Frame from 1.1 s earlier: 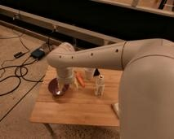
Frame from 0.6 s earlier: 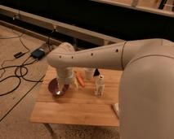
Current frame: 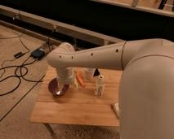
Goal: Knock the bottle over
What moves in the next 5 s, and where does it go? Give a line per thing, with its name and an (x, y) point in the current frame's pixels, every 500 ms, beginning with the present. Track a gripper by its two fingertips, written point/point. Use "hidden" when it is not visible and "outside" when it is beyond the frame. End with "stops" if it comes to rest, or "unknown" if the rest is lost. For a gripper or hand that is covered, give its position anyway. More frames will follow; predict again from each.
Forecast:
clear plastic bottle: (100, 86) (100, 86) (100, 86) (100, 86) (100, 86) (100, 86) (100, 86) (100, 86) (100, 86) (99, 86) (94, 88)
robot's right gripper: (61, 92)/(78, 90) (61, 92)/(78, 90) (61, 92)/(78, 90) (62, 91)/(79, 89) (72, 84)/(88, 82) (80, 77)/(96, 75) (88, 73)/(103, 71) (92, 73)/(107, 71) (93, 77)/(109, 76) (87, 79)/(102, 79) (80, 79)/(96, 78)

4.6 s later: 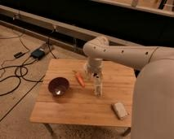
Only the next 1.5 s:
clear plastic bottle: (98, 86) (93, 88) (88, 89) (84, 91)
robot's right gripper: (86, 79)/(101, 79) (79, 79)/(95, 78) (78, 78)/(93, 77) (78, 77)/(93, 76)

